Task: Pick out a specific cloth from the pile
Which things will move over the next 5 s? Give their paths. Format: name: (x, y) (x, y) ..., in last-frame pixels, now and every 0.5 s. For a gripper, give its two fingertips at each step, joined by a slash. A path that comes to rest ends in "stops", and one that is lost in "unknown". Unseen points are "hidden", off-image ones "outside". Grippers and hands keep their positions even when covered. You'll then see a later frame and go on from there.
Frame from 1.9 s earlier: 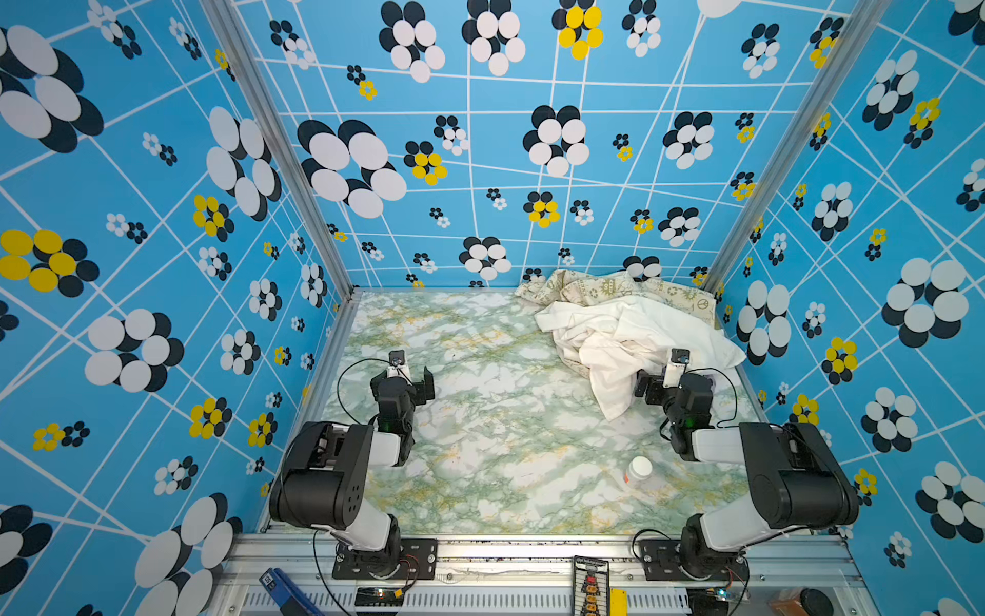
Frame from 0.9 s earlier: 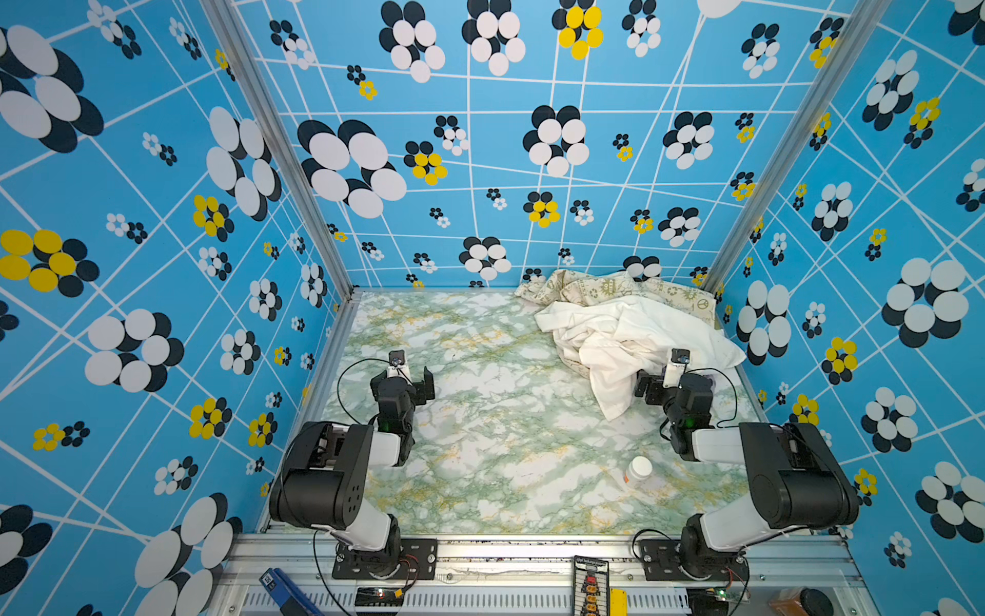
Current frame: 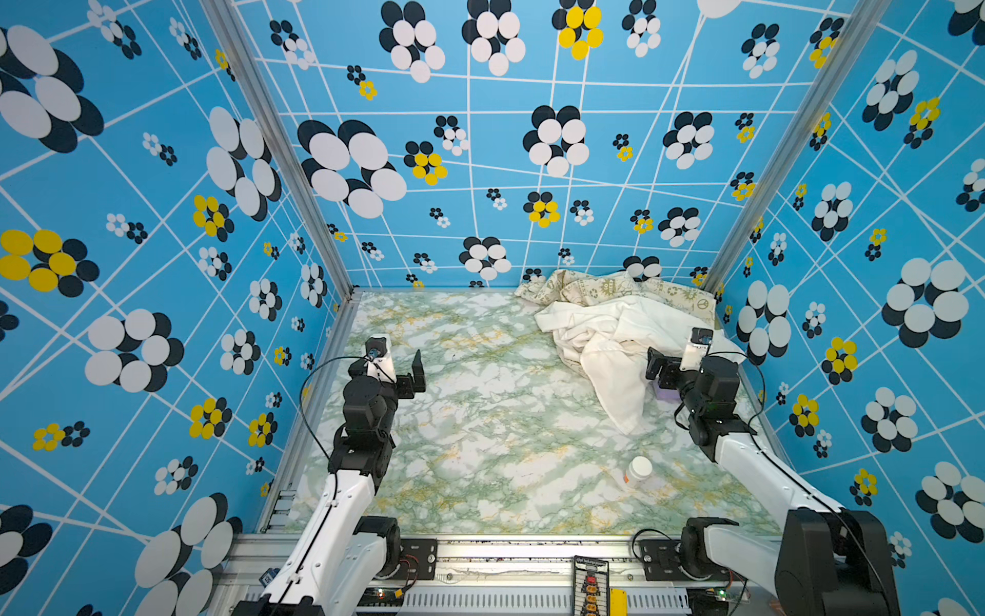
purple cloth: (670, 385) (670, 385) (670, 385) (670, 385) (670, 385) (670, 385) (682, 365) (698, 348) (709, 333) (699, 314) (654, 333)
white cloth: (633, 345) (633, 345) (633, 345) (633, 345) (633, 345) (633, 345) (633, 343) (641, 347) (645, 350) (637, 350) (614, 360)
left gripper: (366, 351)/(419, 348) (385, 360)/(437, 367) (403, 359)/(449, 377) (406, 365)/(451, 385) (406, 373)/(452, 393) stops
right gripper: (650, 348)/(693, 351) (674, 363)/(699, 367) (670, 389)/(690, 379) (672, 391)/(688, 381) (675, 387)/(687, 381) (679, 383)/(686, 380) (696, 359)/(702, 357) (711, 333)/(718, 330) (725, 308)/(731, 302) (717, 262)/(723, 256) (634, 257)/(640, 254)

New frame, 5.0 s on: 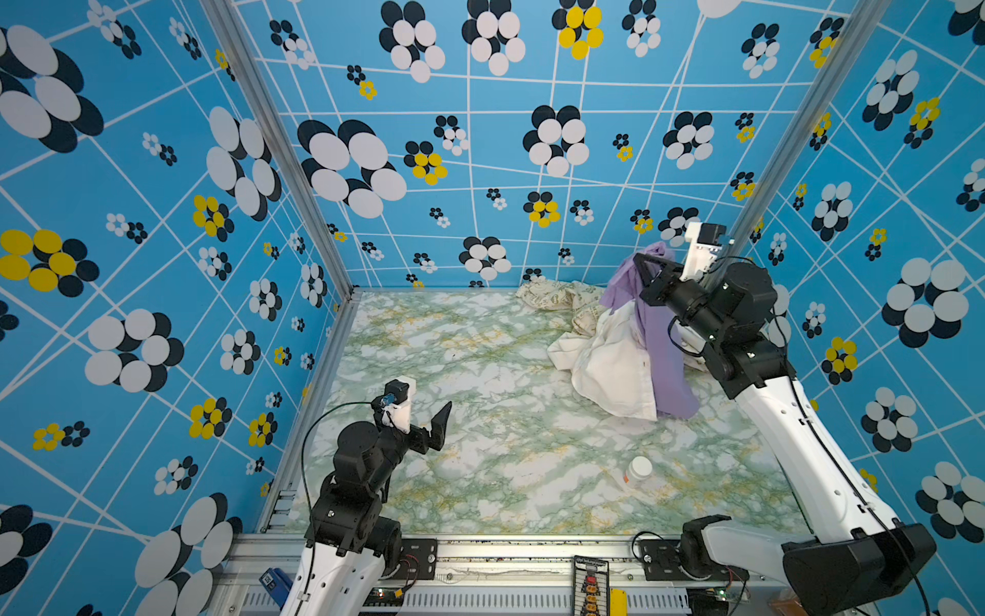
purple cloth: (654, 333) (623, 367) (613, 384) (613, 379) (613, 379) (613, 379) (613, 377) (620, 371) (632, 344) (635, 303) (574, 294)
right gripper: (634, 257)/(640, 254) (557, 323)/(562, 320) (549, 364)/(556, 366) (627, 351)/(639, 344) (645, 380)/(663, 367) (648, 401)/(669, 387) (652, 396)/(664, 388) (666, 355)/(673, 351) (679, 291)/(685, 286) (654, 218)/(660, 212) (561, 209)/(567, 204)

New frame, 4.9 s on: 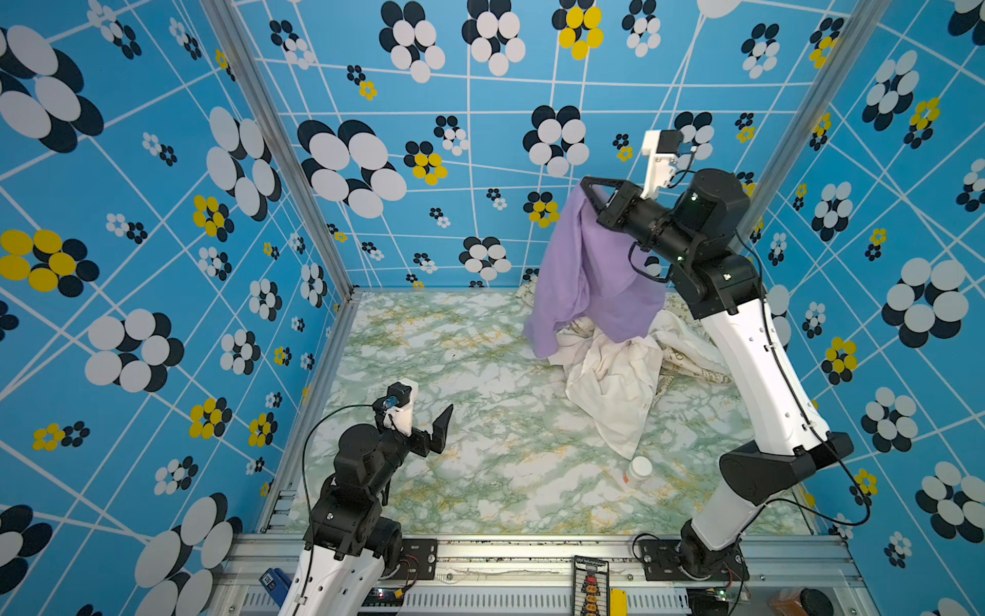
purple cloth: (589, 273) (523, 368) (520, 370) (519, 371) (519, 371) (519, 371) (519, 370) (494, 343) (429, 279) (412, 332) (410, 359)
left gripper: (406, 383)/(453, 403) (408, 383)/(454, 403) (421, 383)/(465, 400) (458, 383)/(492, 391) (510, 378)/(532, 385) (549, 373)/(565, 382) (551, 374)/(559, 380) (489, 288)/(495, 293) (425, 206)/(432, 208) (412, 305)/(418, 310) (413, 399)/(419, 405)
right gripper: (580, 183)/(585, 179) (501, 298)/(514, 291) (542, 318)/(558, 311) (579, 354)/(596, 347) (589, 384)/(607, 377) (582, 385)/(599, 379) (586, 382)/(603, 377) (589, 380)/(606, 375) (588, 378)/(605, 373) (586, 377)/(602, 373) (581, 381)/(598, 376)

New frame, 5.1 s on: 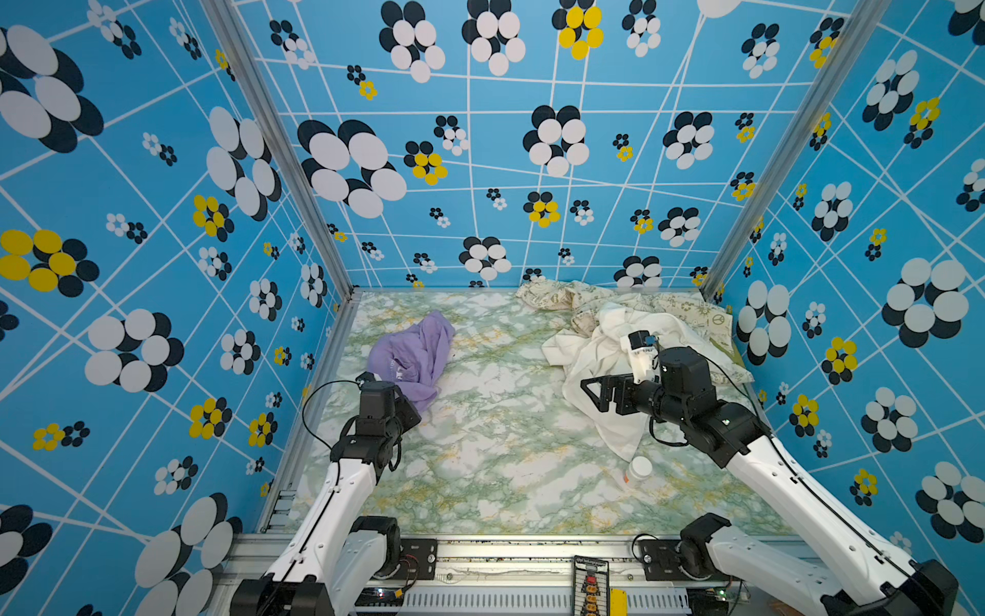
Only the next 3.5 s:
left gripper: (413, 414)/(419, 420) (396, 350)/(408, 350) (414, 348)/(426, 354) (420, 374)/(435, 387) (404, 360)/(423, 367) (379, 368)/(412, 368) (380, 372)/(418, 371) (383, 367)/(424, 365)
right gripper: (580, 382)/(597, 377) (577, 385)/(594, 379) (577, 383)/(594, 377) (577, 385)/(594, 379) (593, 376)/(614, 372) (636, 364)/(668, 363) (642, 355)/(678, 356) (638, 367)/(676, 367)

